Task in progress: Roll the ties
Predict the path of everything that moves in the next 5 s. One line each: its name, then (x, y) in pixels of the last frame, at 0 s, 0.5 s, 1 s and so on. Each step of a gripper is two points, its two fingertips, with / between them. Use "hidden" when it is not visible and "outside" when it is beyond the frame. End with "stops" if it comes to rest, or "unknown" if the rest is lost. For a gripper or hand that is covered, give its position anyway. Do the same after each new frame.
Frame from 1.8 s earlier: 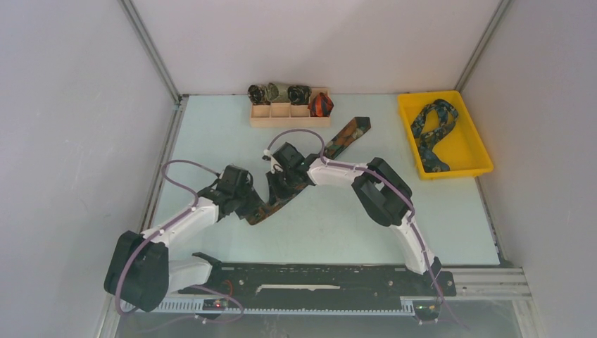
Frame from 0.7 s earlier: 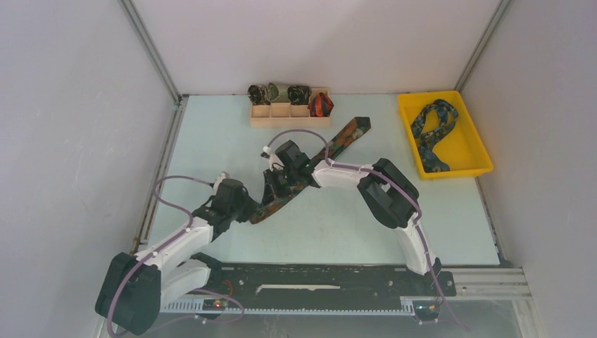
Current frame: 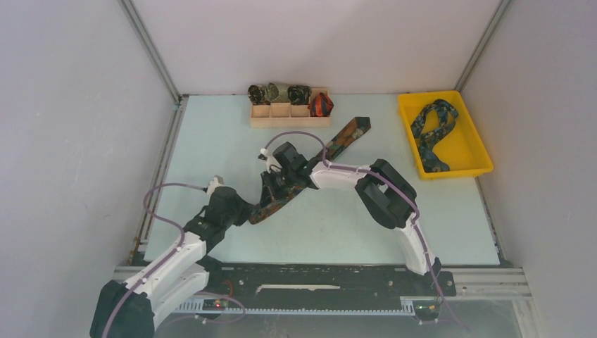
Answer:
brown patterned tie: (313, 168) (313, 168) (313, 168) (313, 168) (313, 168) (313, 168) (313, 168) (311, 170) (307, 174) stops
robot's left gripper: (255, 206)/(255, 206) (243, 209)/(248, 204) (239, 220)/(248, 212) (243, 225)/(253, 214) (248, 221)/(255, 210) (251, 220)/(256, 210) (256, 216)/(257, 213) (254, 210)/(254, 210) (246, 217)/(246, 217) stops
robot's right gripper: (259, 209)/(259, 209) (257, 210)/(257, 210) (259, 210)/(259, 210) (261, 210)/(261, 210) (261, 210)/(261, 210) (262, 210)/(262, 210) (262, 210)/(262, 210) (259, 205)/(261, 204) (251, 211)/(252, 211) (252, 219)/(252, 219) (250, 219)/(250, 219)

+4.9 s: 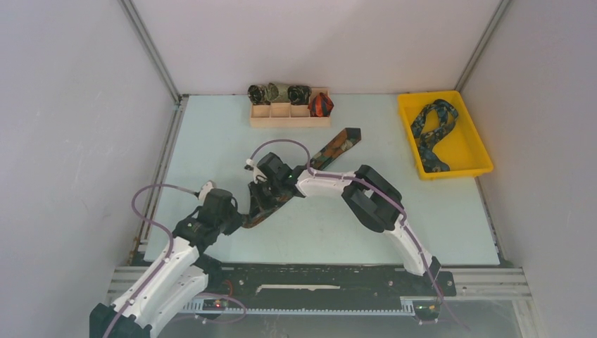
robot's left gripper: (244, 218)/(244, 218) (245, 218)/(245, 218) (249, 215)/(249, 215) (251, 213)/(251, 213) (250, 214)/(257, 209) (251, 212)/(262, 205) (256, 208)/(262, 204) (261, 207)/(261, 207) (261, 207)/(261, 207) (254, 206)/(256, 205) (239, 220)/(253, 210)
robot's right gripper: (250, 219)/(250, 219) (248, 221)/(248, 221) (251, 218)/(251, 218) (257, 218)/(257, 218) (274, 198)/(274, 198) (274, 200)/(274, 200) (275, 198)/(275, 198) (276, 198)/(276, 198) (269, 204)/(269, 204) (260, 204)/(260, 204) (263, 210)/(263, 210)

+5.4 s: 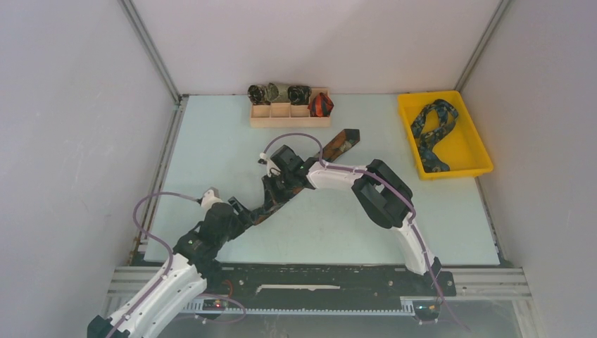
robot's left gripper: (240, 225)/(254, 214) (245, 223)/(257, 213) (250, 219)/(259, 211) (253, 216)/(256, 213) (249, 217)/(252, 214) (245, 217)/(248, 214) (242, 219)/(245, 216) (244, 215)/(247, 212) (251, 210)/(254, 207) (255, 206)/(258, 203) (252, 205)/(265, 196)
robot's right gripper: (265, 212)/(265, 212) (265, 211)/(265, 211) (265, 212)/(265, 212) (264, 210)/(264, 210) (256, 207)/(256, 207) (255, 211)/(255, 211) (253, 216)/(253, 216) (252, 217)/(252, 217) (257, 215)/(257, 215) (270, 207)/(271, 206) (269, 199)/(290, 191)

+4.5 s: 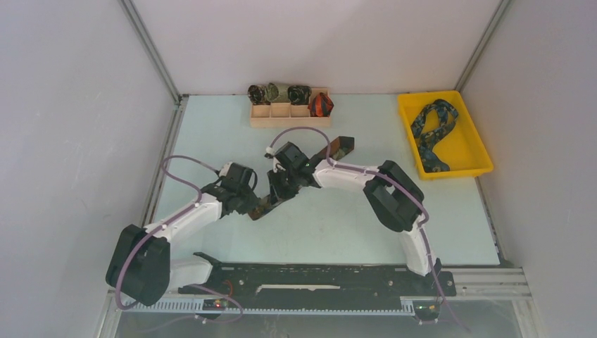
robot's left gripper: (255, 205)/(258, 203) (251, 205)/(265, 195) (253, 203)/(268, 193) (262, 199)/(276, 189) (267, 197)/(282, 187) (253, 187)/(267, 177) (241, 212)/(253, 205) (248, 214)/(259, 207) (250, 214)/(261, 207) (252, 210)/(263, 202) (255, 211)/(265, 203)
robot's right gripper: (271, 205)/(272, 205) (270, 199)/(290, 191) (272, 194)/(291, 188) (279, 190)/(298, 185) (284, 190)/(303, 186) (277, 192)/(293, 188) (265, 197)/(275, 194) stops

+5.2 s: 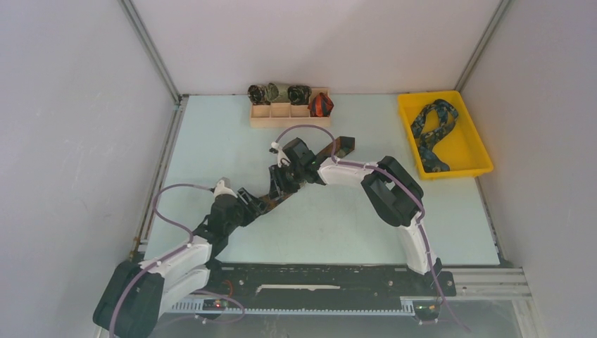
brown patterned tie: (302, 176) (303, 176) (299, 180) (293, 185) (289, 187) (285, 190) (282, 192) stops
robot's left gripper: (256, 209)/(266, 202) (263, 204)/(266, 202) (259, 209)/(262, 206) (248, 217)/(251, 214) (246, 219)/(249, 216) (244, 220)/(247, 218) (238, 220)/(242, 218) (238, 217)/(242, 215) (233, 209)/(237, 207) (228, 205)/(232, 204) (236, 204)/(240, 204)
robot's right gripper: (269, 200)/(274, 198) (270, 199)/(274, 198) (271, 203)/(276, 202) (262, 207)/(265, 206) (254, 208)/(257, 207) (253, 215)/(255, 214) (245, 219)/(247, 218) (247, 219)/(249, 218) (261, 209)/(263, 208) (277, 190)/(279, 190) (282, 186)/(284, 185)

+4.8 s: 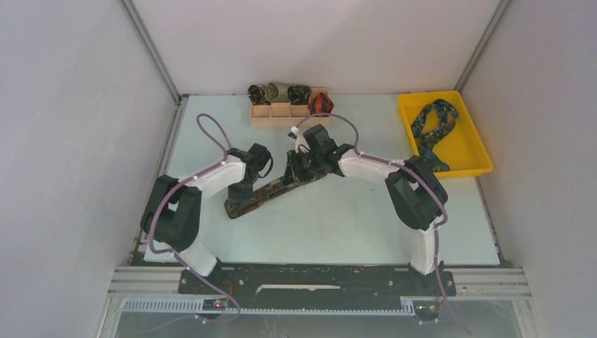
robot's left gripper: (233, 204)/(237, 204) (236, 203)/(245, 203) (243, 200)/(257, 198) (248, 194)/(262, 191) (225, 195)/(241, 187) (219, 218)/(235, 205) (222, 214)/(238, 201) (228, 213)/(243, 202) (236, 212)/(249, 202) (240, 207)/(250, 200) (242, 202)/(247, 199)
robot's right gripper: (281, 186)/(283, 186) (283, 186)/(284, 186) (283, 185)/(285, 185) (281, 186)/(283, 185) (261, 184)/(263, 184) (245, 195)/(248, 195) (248, 201)/(250, 200) (251, 200)/(254, 199) (254, 200)/(256, 200) (255, 199)/(257, 199) (259, 195)/(261, 195)

